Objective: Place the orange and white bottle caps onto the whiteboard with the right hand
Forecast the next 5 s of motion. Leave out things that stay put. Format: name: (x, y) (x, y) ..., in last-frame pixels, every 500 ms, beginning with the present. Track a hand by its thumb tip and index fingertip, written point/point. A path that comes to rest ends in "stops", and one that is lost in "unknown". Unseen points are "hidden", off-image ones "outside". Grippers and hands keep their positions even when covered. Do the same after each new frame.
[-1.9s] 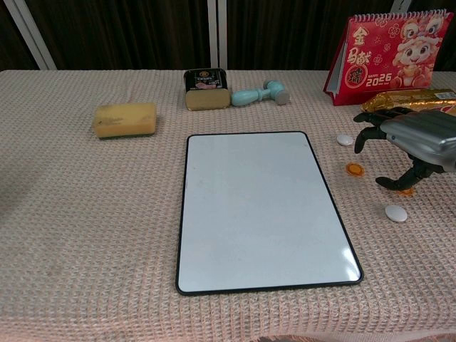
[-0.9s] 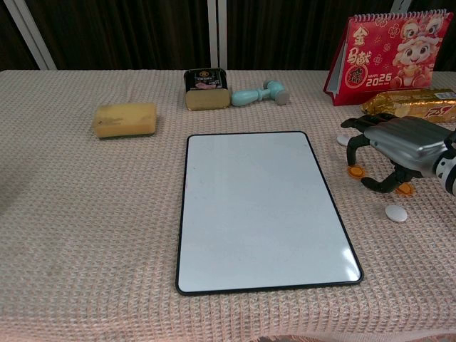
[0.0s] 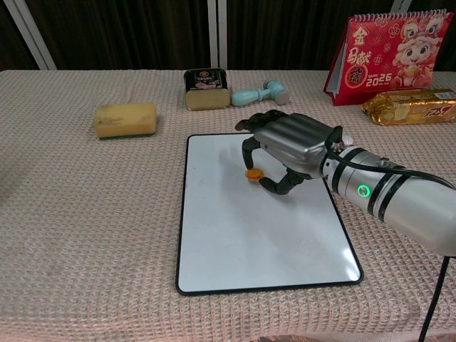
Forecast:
orange bottle cap: (254, 174) (244, 177) (244, 177) (244, 177) (244, 177) (244, 177) (244, 177) (244, 177) (244, 177) (241, 179) (239, 179)
orange bottle cap: hidden hidden (404, 188) (404, 188) (404, 188) (402, 185) (344, 174) (285, 176) (264, 175) (259, 176) (258, 178)
right robot hand: (261, 181)/(249, 167) (256, 192)/(216, 138) (369, 175)/(331, 122) (416, 192)/(389, 159) (417, 199)/(398, 175) (410, 194)/(395, 175) (352, 183)/(338, 164) (291, 184)/(279, 167) (271, 182)/(257, 167) (265, 183)/(252, 169) (269, 184)/(252, 164)

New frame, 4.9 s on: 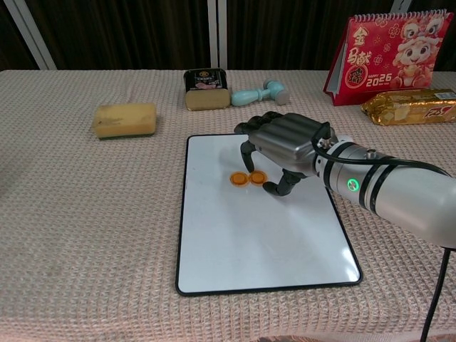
white bottle cap: hidden (396, 213) (396, 213) (396, 213) (396, 213) (377, 204) (303, 198) (261, 202) (251, 204) stops
right robot hand: (265, 186)/(251, 170) (286, 174)/(255, 140) (418, 197)/(384, 163) (421, 219)/(393, 191) (410, 227)/(385, 202) (387, 215)/(368, 194) (312, 207)/(295, 189) (271, 208)/(233, 168) (312, 168)/(273, 116) (354, 144)/(329, 103) (353, 148)/(339, 123)

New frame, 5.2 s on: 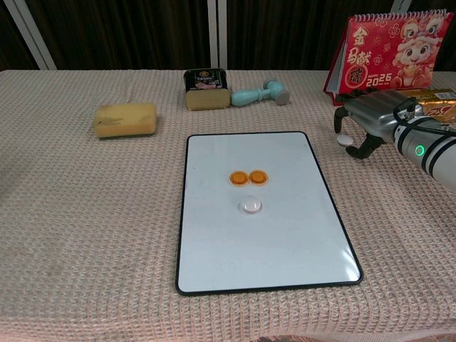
white bottle cap: (345, 140) (346, 139) (335, 137) (296, 181) (281, 201) (279, 203) (278, 204) (278, 204) (278, 204) (273, 203) (270, 203)
right robot hand: (348, 149)/(338, 131) (347, 148)/(340, 133) (336, 145)/(328, 132) (300, 191)/(286, 176) (285, 210)/(272, 196) (284, 212)/(269, 199) (284, 214)/(268, 199) (288, 210)/(261, 185) (286, 212)/(267, 195) (280, 212)/(264, 197) (277, 212)/(260, 196)

